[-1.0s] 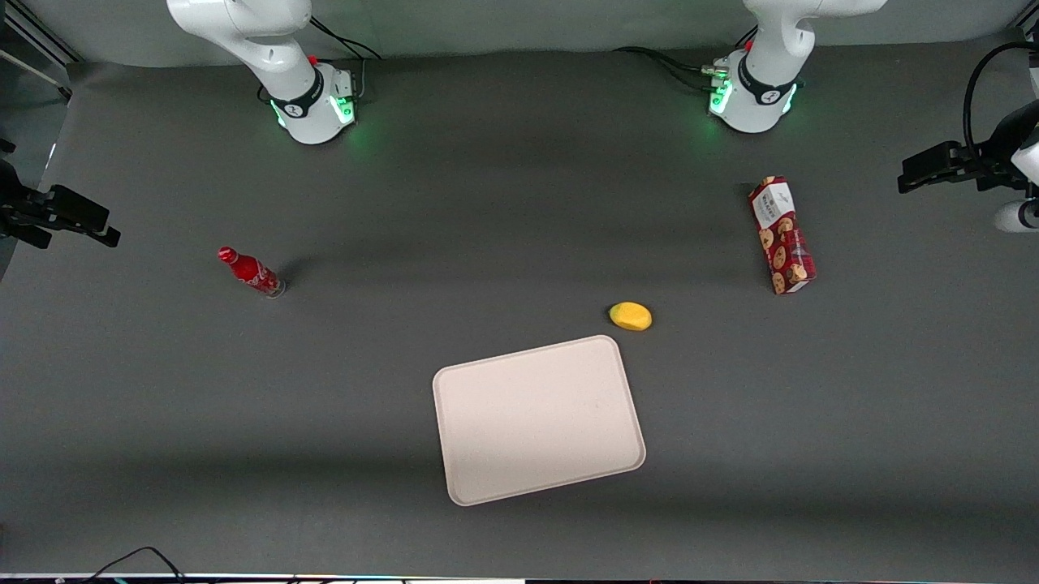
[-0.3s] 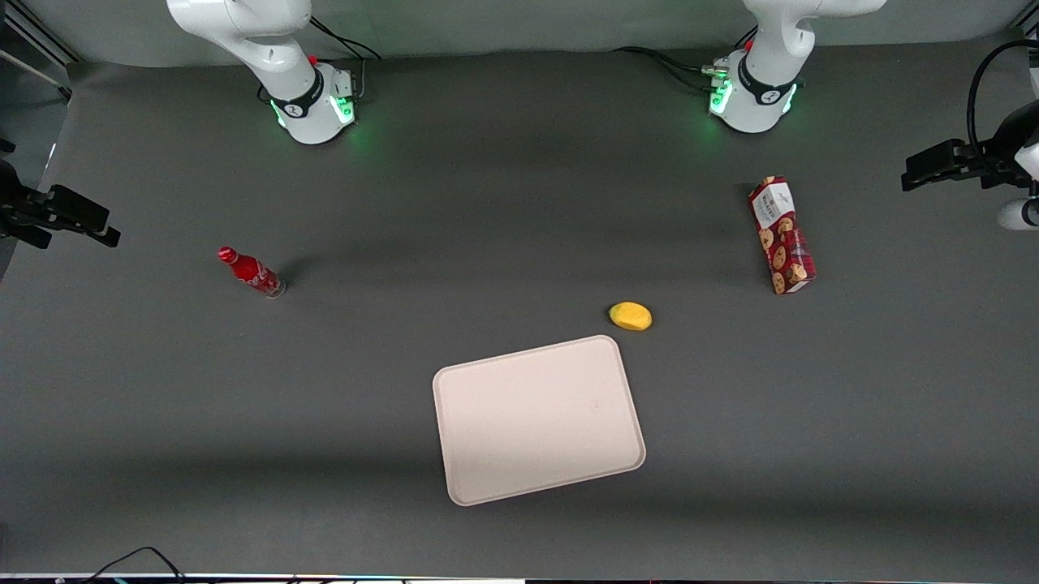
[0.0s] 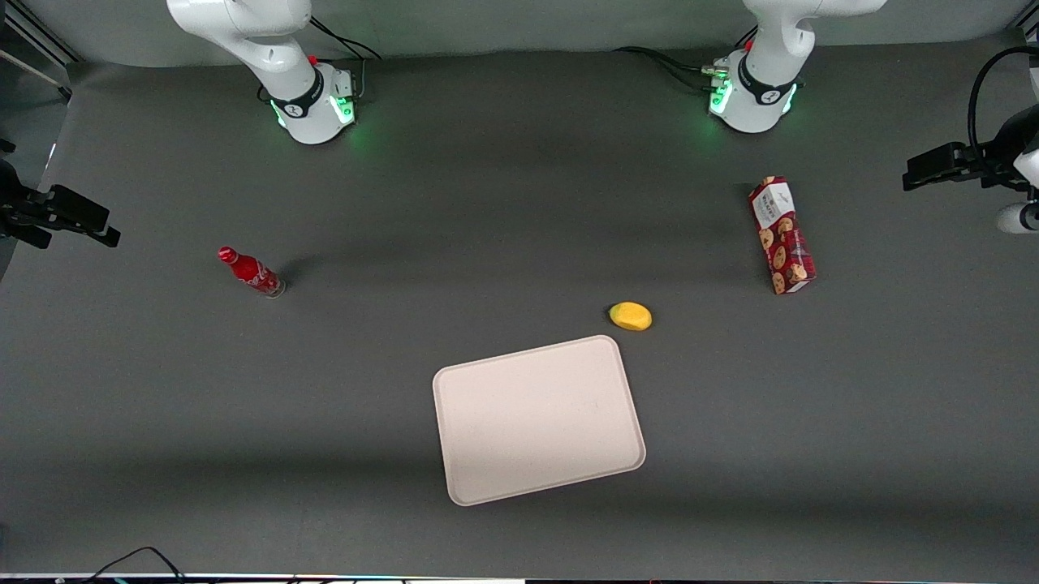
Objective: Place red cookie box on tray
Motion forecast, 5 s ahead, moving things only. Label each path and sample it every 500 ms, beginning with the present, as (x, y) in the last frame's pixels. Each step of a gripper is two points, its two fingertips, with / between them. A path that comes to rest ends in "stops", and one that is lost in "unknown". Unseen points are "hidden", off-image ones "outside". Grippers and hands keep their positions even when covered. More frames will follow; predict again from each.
red cookie box: (782, 235) (782, 235) (782, 235) (783, 235) (785, 237) (794, 237) (828, 249) (816, 246) (719, 300) (647, 355) (625, 378)
gripper: (906, 184)/(979, 181) (899, 185)/(968, 182) (835, 219)/(888, 216) (786, 238)/(830, 237) (778, 246)/(801, 245) (787, 247)/(794, 247) (825, 262)/(833, 261) (813, 258)/(822, 257) (712, 318)/(720, 317) (638, 373)/(645, 371) (616, 394)/(622, 392)

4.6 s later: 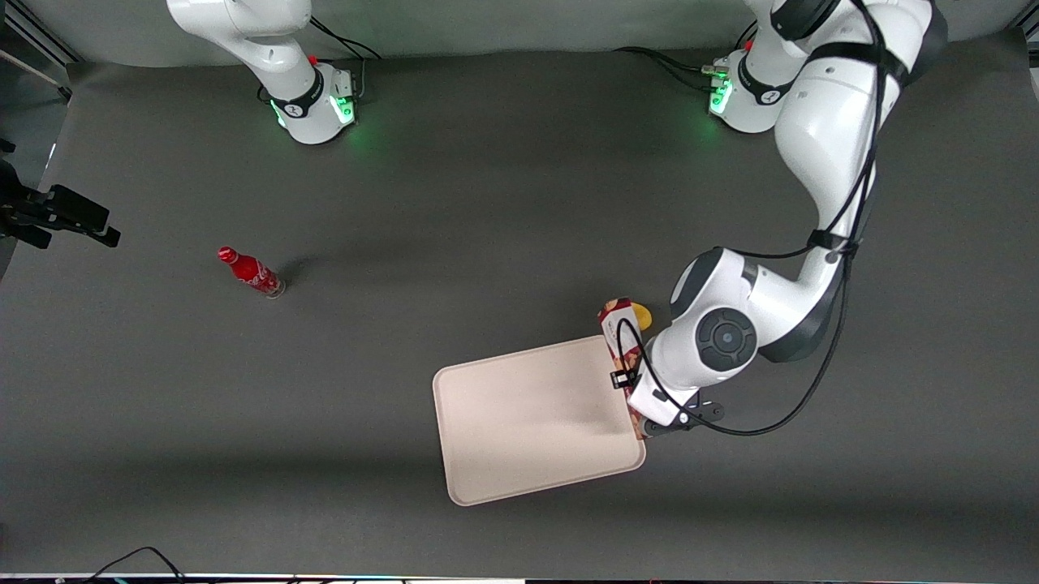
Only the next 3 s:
red cookie box: (630, 368) (623, 382) (617, 394) stops
gripper: (631, 380)/(638, 378) (615, 396)/(621, 394) (611, 408)/(634, 402) (624, 394)/(671, 378) (752, 319)/(814, 306) (866, 225)/(935, 219) (884, 206)/(951, 201)

